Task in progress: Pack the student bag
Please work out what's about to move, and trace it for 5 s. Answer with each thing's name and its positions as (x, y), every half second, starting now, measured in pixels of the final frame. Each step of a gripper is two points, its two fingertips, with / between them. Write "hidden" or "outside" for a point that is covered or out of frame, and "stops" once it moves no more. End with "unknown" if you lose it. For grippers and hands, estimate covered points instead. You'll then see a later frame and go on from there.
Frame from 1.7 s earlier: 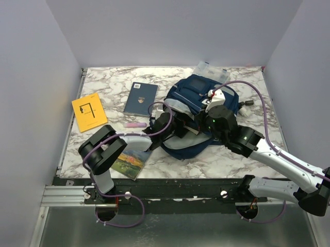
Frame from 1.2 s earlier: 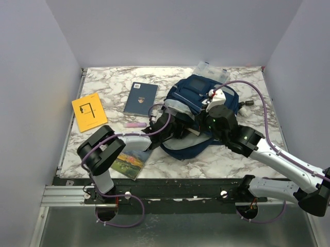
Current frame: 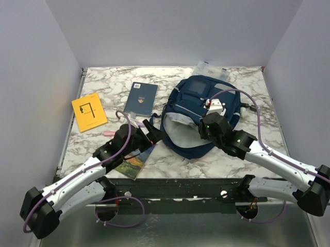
robot's left gripper: (155, 142)/(166, 134) (121, 117)/(132, 106) (119, 100)/(127, 89) (118, 104)/(128, 93) (120, 108)/(129, 95) (122, 107)/(130, 93) (119, 102)/(127, 88) (124, 133)/(133, 122) (112, 132)/(125, 122) (116, 137)/(128, 128) (117, 137)/(130, 127)
robot's right gripper: (201, 126)/(201, 126) (197, 143)/(202, 142) (171, 116)/(185, 115) (144, 105)/(157, 106) (144, 107)/(156, 108) (146, 109)/(152, 110) (154, 114)/(157, 114) (147, 143)/(155, 136) (139, 180)/(140, 162) (133, 180)/(132, 164) (132, 176)/(132, 173)

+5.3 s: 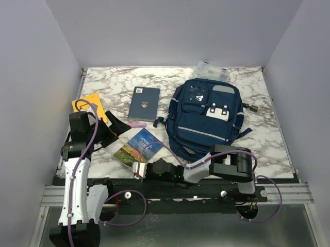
Animal Farm book: (138, 150) (146, 143) (144, 139) (140, 133) (137, 128) (136, 129) (135, 130) (136, 130) (138, 133) (142, 132) (158, 137)
robot's left gripper: (119, 136)/(130, 127) (125, 149)/(131, 134) (133, 146)/(135, 134) (136, 143)/(136, 141) (128, 130)/(128, 129) (125, 129)/(125, 128) (127, 131)/(127, 131) (127, 132)/(128, 132) (129, 134)/(130, 134) (133, 133)/(133, 133) (145, 139)/(145, 138)
robot's right gripper: (135, 168)/(135, 168) (139, 151)/(139, 151) (140, 151)/(140, 151) (140, 152)/(140, 152) (151, 152)/(163, 138) (185, 141)/(192, 135) (187, 146)/(192, 140) (187, 150)/(192, 144) (191, 142)/(191, 142) (192, 123)/(192, 123) (192, 114)/(192, 114)

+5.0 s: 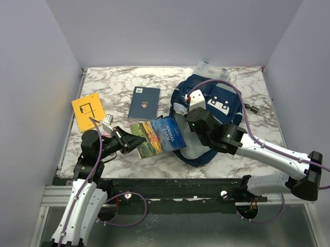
Animal Farm book: (158, 137) (171, 138) (178, 133) hidden hidden hidden hidden hidden hidden hidden hidden
robot's left gripper: (145, 139)/(145, 138) (158, 138)/(158, 137) (173, 125)/(174, 124) (184, 119)/(184, 118) (195, 115)/(195, 113) (193, 123)/(193, 121) (195, 126)/(198, 116) (193, 132)/(197, 122) (192, 133)/(195, 125) (171, 141)/(178, 134) (131, 126)/(144, 120)
robot's right gripper: (192, 114)/(192, 114) (190, 113)/(190, 113) (190, 113)/(190, 113) (188, 115)/(188, 115) (189, 116)/(189, 116) (191, 116)/(191, 116) (190, 115)/(190, 115) (190, 115)/(190, 115) (191, 116)/(191, 116) (195, 126)/(195, 126) (176, 150)/(186, 145)

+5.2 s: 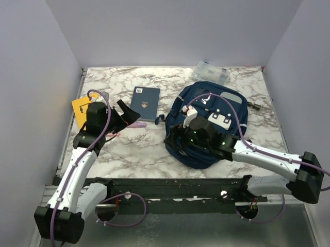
yellow book: (89, 112) (89, 112) (89, 112) (89, 112) (90, 111) (91, 109) (92, 107) stops
robot's left gripper: (126, 122)/(139, 114) (89, 134)/(93, 117) (79, 132)/(78, 116) (73, 124)/(70, 109) (78, 129)/(70, 116) (90, 119)/(85, 109) (95, 103)/(97, 92) (92, 97)/(98, 87) (96, 122)/(100, 108) (98, 120)/(98, 107) (93, 104)/(94, 93)
robot's right gripper: (165, 139)/(178, 133) (127, 119)/(141, 115) (111, 119)/(120, 114) (114, 124)/(122, 119) (117, 122)/(125, 117) (120, 117)/(129, 112) (127, 110)/(136, 108) (123, 106)/(132, 104) (119, 102)/(128, 99) (122, 103)/(130, 102) (124, 98)/(132, 96)

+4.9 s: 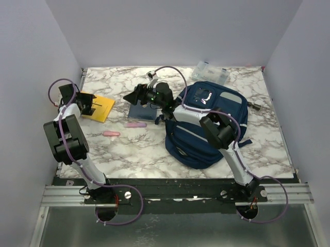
yellow book: (93, 107) (93, 107) (93, 107) (93, 107) (90, 111) stops
robot's left gripper: (94, 108)/(95, 98) (82, 81)/(88, 72) (96, 93)/(100, 82) (105, 91)/(107, 79) (110, 124)/(115, 108) (91, 122)/(101, 108) (80, 115)/(93, 102) (76, 116)/(91, 104) (83, 129)/(88, 113) (87, 124)/(85, 109) (89, 112)/(85, 98)
robot's right gripper: (124, 99)/(131, 97) (130, 106)/(138, 103) (136, 113)/(144, 110) (139, 110)/(147, 107) (140, 112)/(148, 109) (121, 120)/(129, 116) (99, 120)/(105, 118) (94, 124)/(97, 123) (100, 124)/(106, 123) (118, 106)/(124, 104) (128, 108)/(134, 107)

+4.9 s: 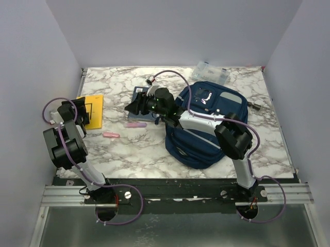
yellow book: (88, 112) (88, 112) (88, 112) (88, 112) (88, 112) (92, 111) (104, 107) (103, 104) (103, 104) (101, 107) (95, 117)
robot's left gripper: (86, 112)/(83, 97) (108, 109)/(106, 94) (91, 97)/(103, 85) (60, 116)/(78, 110) (66, 118)/(66, 118) (77, 117)/(78, 117) (94, 113)/(97, 114) (90, 80)/(100, 79) (99, 84)/(106, 77) (113, 91)/(115, 81) (115, 115)/(117, 104)
robot's right gripper: (126, 108)/(132, 107) (136, 106)/(142, 105) (136, 105)/(143, 104) (144, 111)/(149, 111) (145, 118)/(150, 117) (144, 118)/(149, 117) (144, 119)/(149, 117) stops

